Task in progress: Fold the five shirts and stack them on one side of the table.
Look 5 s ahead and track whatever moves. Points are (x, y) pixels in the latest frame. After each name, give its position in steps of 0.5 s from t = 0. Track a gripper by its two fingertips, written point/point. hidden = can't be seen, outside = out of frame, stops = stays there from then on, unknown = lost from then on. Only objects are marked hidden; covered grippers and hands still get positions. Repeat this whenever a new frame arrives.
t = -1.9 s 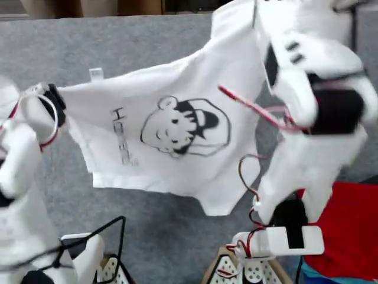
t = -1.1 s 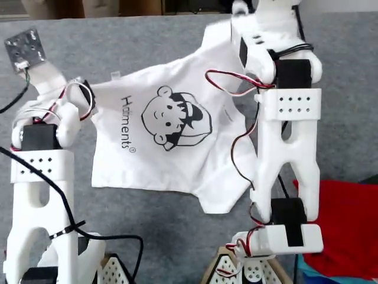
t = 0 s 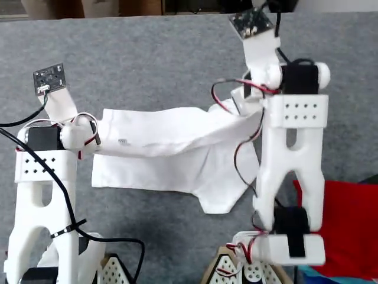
white printed T-shirt: (184, 151) (182, 157) (182, 158) (181, 160) (181, 160) (180, 158) (177, 149) (174, 141) stops
left gripper: (99, 144)/(96, 147) (99, 153)/(95, 156) (106, 141)/(93, 154) (113, 132)/(95, 150) (120, 134)/(109, 141) (122, 133)/(116, 134) (114, 126)/(108, 126) (107, 119)/(101, 119) (102, 109)/(96, 110) (93, 119)/(87, 120) (82, 149)/(75, 151)
right gripper: (247, 111)/(252, 109) (247, 156)/(252, 154) (243, 150)/(255, 148) (238, 144)/(255, 142) (234, 136)/(244, 136) (234, 129)/(241, 129) (242, 119)/(248, 119) (250, 110)/(256, 110) (240, 114)/(246, 113) (220, 135)/(226, 133) (208, 155)/(214, 153)

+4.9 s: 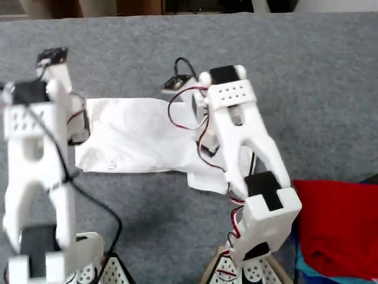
left gripper: (82, 142)/(76, 143) (79, 178)/(73, 181) (79, 186)/(73, 189) (79, 186)/(73, 189) (79, 186)/(73, 189) (89, 174)/(83, 176) (107, 155)/(101, 157) (122, 141)/(116, 142) (120, 138)/(114, 137) (119, 135)/(114, 135) (119, 134)/(113, 133)
right gripper: (211, 154)/(217, 151) (199, 162)/(205, 159) (194, 161)/(200, 159) (199, 153)/(205, 151) (204, 166)/(210, 164) (207, 162)/(213, 160) (208, 155)/(214, 153) (208, 162)/(214, 160) (210, 170)/(215, 168) (209, 184)/(215, 181) (209, 174)/(215, 171)

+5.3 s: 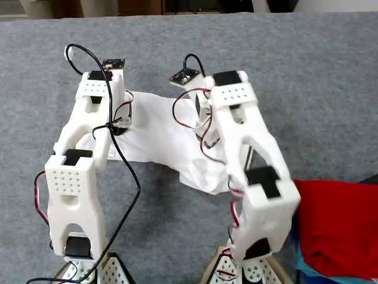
white printed T-shirt: (174, 135) (174, 135) (174, 135) (177, 140) (178, 144) (178, 144) (180, 141) (181, 135) stops
left gripper: (119, 134)/(113, 133) (119, 134)/(113, 133) (119, 134)/(113, 133) (119, 134)/(113, 133) (119, 134)/(113, 133) (119, 134)/(113, 133) (116, 134)/(111, 133) (114, 134)/(109, 133) (101, 121)/(96, 121) (80, 103)/(74, 104) (69, 103)/(63, 105)
right gripper: (210, 147)/(216, 144) (209, 156)/(215, 154) (210, 166)/(216, 164) (213, 180)/(219, 177) (200, 187)/(206, 184) (222, 143)/(228, 140) (235, 121)/(241, 119) (246, 109)/(252, 107) (240, 106)/(246, 104) (231, 111)/(237, 109) (227, 149)/(234, 146)

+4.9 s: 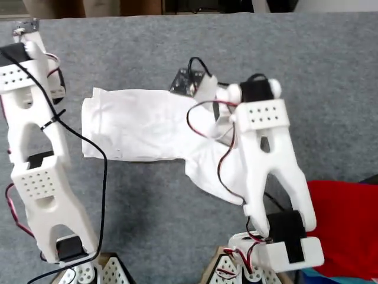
left gripper: (59, 103)/(53, 105) (107, 105)/(101, 105) (86, 120)/(80, 121) (65, 135)/(59, 137) (55, 157)/(49, 160) (59, 180)/(54, 184) (59, 181)/(54, 185) (60, 182)/(54, 185) stops
right gripper: (228, 145)/(234, 142) (222, 167)/(232, 163) (219, 179)/(231, 174) (217, 191)/(231, 186) (213, 195)/(230, 189) (221, 187)/(226, 185) (219, 163)/(223, 162) (220, 133)/(224, 131) (218, 121)/(230, 118) (221, 151)/(234, 148) (216, 182)/(232, 177)

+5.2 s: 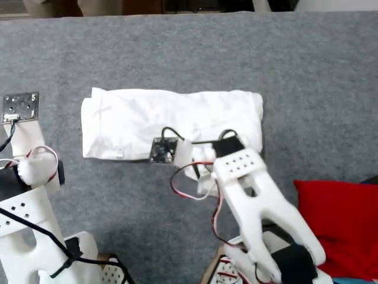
white printed T-shirt: (178, 130) (178, 130) (178, 130) (177, 129) (176, 128) (172, 121) (173, 122) stops
right gripper: (213, 193)/(230, 187) (218, 188)/(230, 183) (225, 183)/(230, 180) (225, 169)/(229, 167) (224, 149)/(229, 147) (226, 118)/(231, 117) (224, 105)/(235, 104) (223, 118)/(238, 116) (222, 125)/(236, 123) (219, 122)/(232, 119) (216, 120)/(228, 116)

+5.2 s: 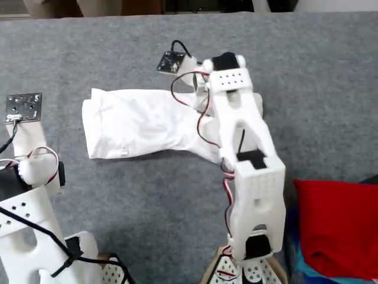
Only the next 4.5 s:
left gripper: (63, 186)/(57, 189) (63, 186)/(57, 190) (63, 186)/(57, 190) (63, 186)/(57, 190) (60, 187)/(55, 191) (59, 188)/(54, 191) (59, 188)/(54, 191) (69, 172)/(62, 176) (92, 141)/(72, 146) (108, 126)/(79, 132)
right gripper: (214, 118)/(226, 115) (219, 143)/(230, 140) (224, 168)/(233, 165) (229, 193)/(236, 190) (226, 163)/(233, 160) (225, 138)/(231, 135) (227, 121)/(233, 119) (239, 110)/(245, 109) (268, 116)/(274, 117) (284, 123)/(290, 124)

